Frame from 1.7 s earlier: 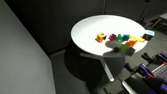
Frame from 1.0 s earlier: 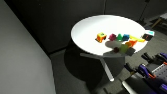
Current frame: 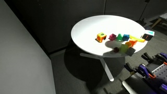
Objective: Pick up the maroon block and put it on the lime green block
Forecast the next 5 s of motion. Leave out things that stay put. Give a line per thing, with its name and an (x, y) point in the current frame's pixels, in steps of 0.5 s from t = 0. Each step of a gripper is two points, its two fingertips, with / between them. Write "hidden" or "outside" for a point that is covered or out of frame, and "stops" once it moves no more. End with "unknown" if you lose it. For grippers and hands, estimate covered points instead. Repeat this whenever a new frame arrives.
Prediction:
gripper: outside/(147, 3) outside/(146, 3) outside/(139, 2) (133, 5)/(127, 7) (129, 9)/(123, 11) (128, 10)/(122, 12) (127, 12)/(122, 14) (126, 18)/(120, 20) (123, 23)/(118, 25) (119, 26)/(113, 28) (117, 27)/(112, 29)

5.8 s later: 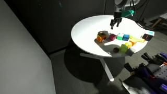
maroon block: (112, 37) (112, 37) (112, 37) (112, 37) (113, 37) (113, 37) (113, 37) (113, 35) (114, 33) (117, 32) (121, 33)
gripper: (117, 27)/(112, 29) (117, 29)/(112, 31) (116, 31)/(111, 33) (115, 33)/(110, 35) (115, 34)/(110, 37) (114, 36)/(111, 38) (113, 36)/(111, 37) (114, 34)/(111, 36) (115, 32)/(112, 34) (118, 31)/(115, 33) (122, 32)/(119, 33)

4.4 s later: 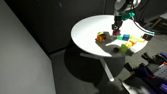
maroon block: (116, 32) (120, 33) stops
gripper: (118, 31)/(114, 33) (122, 32)/(118, 33) (124, 32)/(120, 33) (124, 31)/(120, 33) (123, 31)/(119, 33) (122, 32)/(118, 33) (124, 31)/(118, 33) (124, 30)/(118, 33) (125, 29)/(118, 31) (124, 27)/(118, 29) (125, 26)/(118, 28)

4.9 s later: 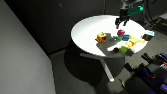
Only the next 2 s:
gripper: (124, 26)/(117, 28) (127, 25)/(120, 28) (128, 22)/(121, 25) (130, 19)/(122, 21) (130, 18)/(123, 21)

